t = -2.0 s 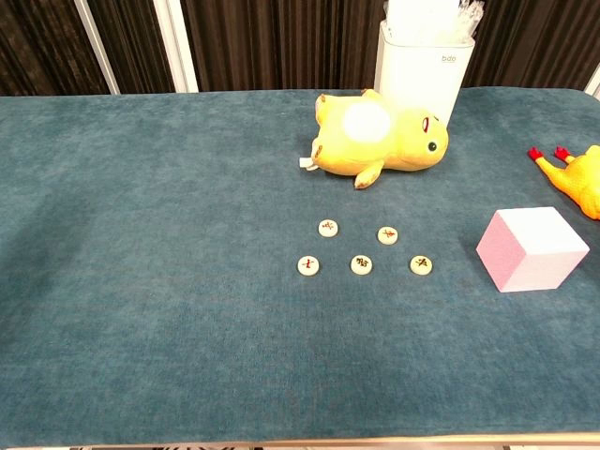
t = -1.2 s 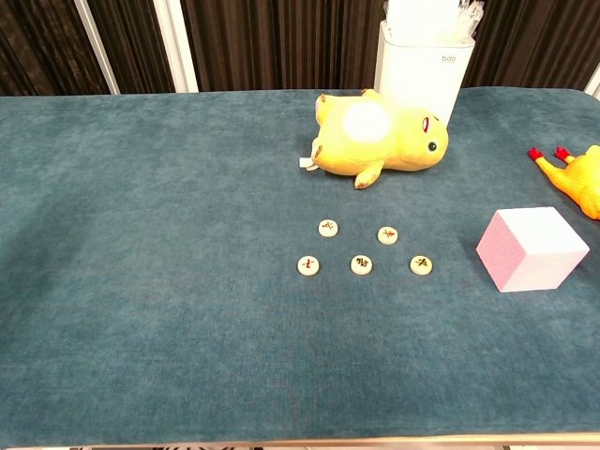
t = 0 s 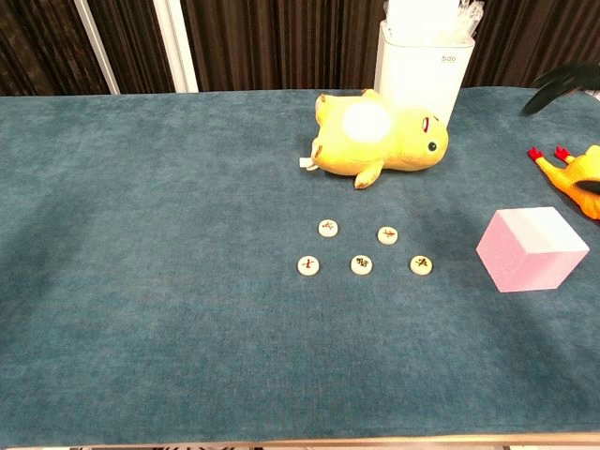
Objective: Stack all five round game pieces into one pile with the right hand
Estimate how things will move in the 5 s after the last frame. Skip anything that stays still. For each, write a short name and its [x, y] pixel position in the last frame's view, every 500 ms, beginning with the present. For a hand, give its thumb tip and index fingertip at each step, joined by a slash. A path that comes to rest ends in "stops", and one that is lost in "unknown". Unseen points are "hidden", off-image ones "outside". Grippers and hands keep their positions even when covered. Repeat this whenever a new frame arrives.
round game piece with black character: [421, 265] [421, 265] [421, 265] [421, 265] [421, 265] [421, 265] [422, 267] [422, 262] [417, 235] [404, 228] [389, 229]
right robot hand: [577, 185]/[524, 112] [458, 243]/[419, 189] [441, 265]/[415, 232] [432, 273]/[411, 245] [425, 275]/[408, 252] [428, 277]/[415, 255] [428, 278]/[416, 257] [427, 273]/[416, 253] [423, 246]/[412, 226] [409, 237]/[399, 219] [394, 238]/[384, 220]

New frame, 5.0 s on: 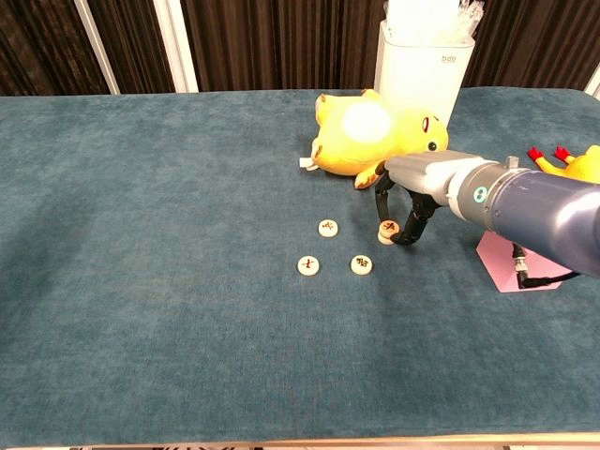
right robot hand: [394, 238]/[384, 220] [392, 237]/[383, 220] [395, 238]/[385, 220] [393, 237]/[383, 221] [389, 237]/[378, 219] [375, 234]/[362, 215] [358, 231]/[344, 209] [337, 231]/[323, 207] [337, 233]/[324, 210] [337, 236]/[326, 217] [335, 240]/[326, 221]

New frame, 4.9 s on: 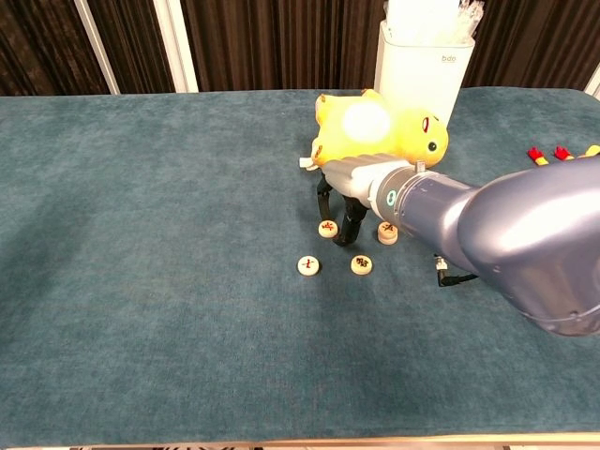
round game piece with red character: [328, 229] [328, 231] [329, 234] [333, 224] [372, 215] [385, 223] stops
right robot hand: [336, 240]/[326, 220] [334, 241]/[326, 222] [334, 242]/[327, 224] [338, 232]/[330, 214] [377, 224]/[368, 206] [391, 231]/[381, 213] stops

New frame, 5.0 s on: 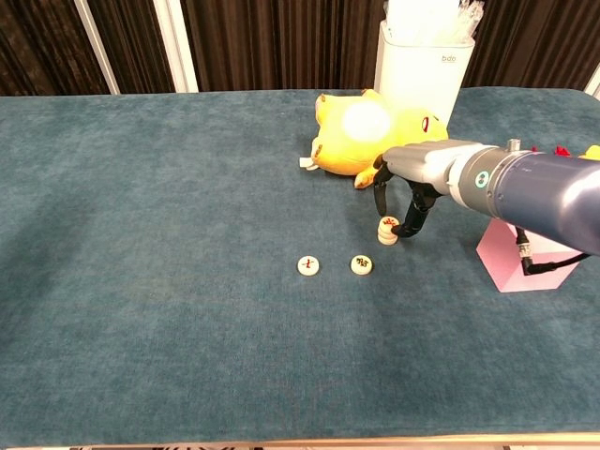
right robot hand: [394, 230]/[382, 215] [396, 228]/[371, 198] [396, 258]/[365, 219] [376, 272]/[347, 234] [367, 274]/[342, 237] [366, 277]/[346, 246] [364, 276]/[351, 253] [364, 274]/[353, 255] [363, 276]/[353, 257] [365, 277]/[356, 258] [364, 269]/[355, 249]

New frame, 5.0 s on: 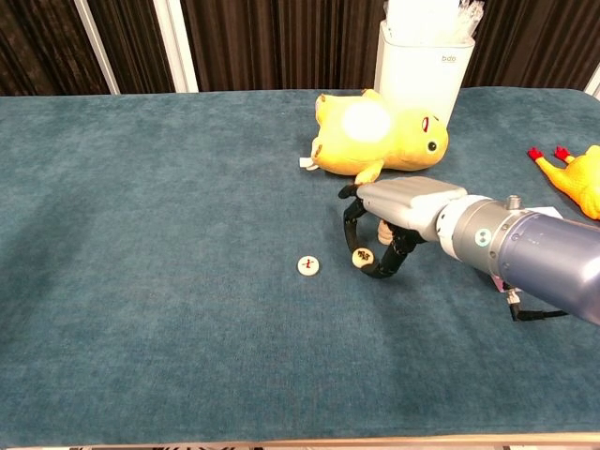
round game piece with black character: [363, 258] [375, 224] [384, 214] [390, 218] [393, 220] [392, 219] [393, 219] [393, 219] [393, 219] [393, 219] hidden
right robot hand: [364, 269]/[355, 249] [376, 234]/[367, 217] [385, 224]/[377, 207] [390, 227]/[381, 211] [394, 229]/[384, 214] [393, 229]/[383, 213] [393, 229]/[383, 213] [392, 228]/[379, 210] [366, 229]/[345, 203] [324, 242]/[302, 213] [313, 257]/[295, 229]

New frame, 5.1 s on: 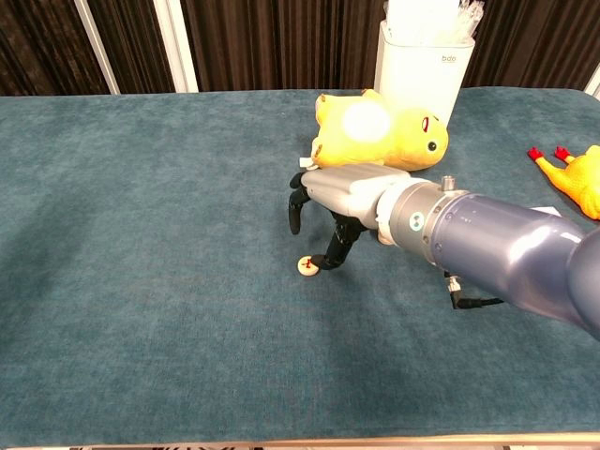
round game piece with red character: [308, 265] [308, 265] [309, 268] [310, 269] [311, 271] [311, 272] [311, 263] [353, 218] [392, 210] [395, 211] [396, 214]
right robot hand: [313, 260]/[295, 233] [315, 276]/[300, 251] [315, 280]/[303, 259] [315, 279]/[305, 260] [314, 279]/[306, 261] [315, 281]/[306, 262] [315, 273]/[307, 253] [358, 228]/[347, 208] [396, 218]/[385, 201] [398, 219]/[389, 202] [399, 221]/[390, 204]

